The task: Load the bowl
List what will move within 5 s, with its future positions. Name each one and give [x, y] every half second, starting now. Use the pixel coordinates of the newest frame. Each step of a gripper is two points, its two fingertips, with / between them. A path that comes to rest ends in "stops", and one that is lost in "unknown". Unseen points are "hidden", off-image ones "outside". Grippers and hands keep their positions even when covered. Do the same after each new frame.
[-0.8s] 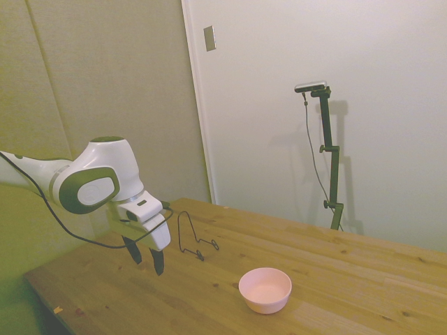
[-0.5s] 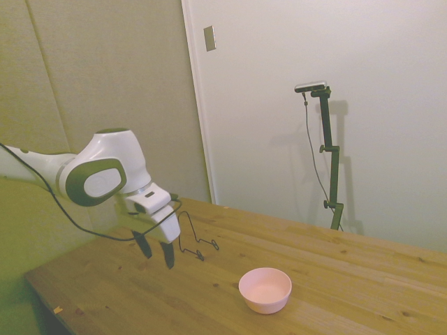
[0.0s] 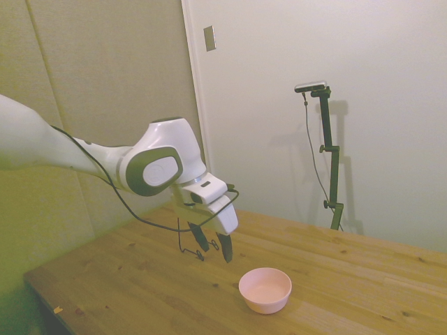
pink bowl: [265, 290] [265, 290] [265, 290] [265, 290] [264, 289] [255, 272] [235, 237] [217, 221] [203, 221] [199, 224] [196, 230]
robot gripper: [206, 251]/[228, 262] [234, 267]/[254, 280] [239, 272]/[256, 284] [244, 278]/[258, 288] [246, 281]/[253, 286] [239, 265]/[241, 267] [218, 228]/[220, 230] [200, 211]/[202, 213] [189, 208]/[191, 210] [186, 210]/[187, 212] [183, 215]/[185, 217]

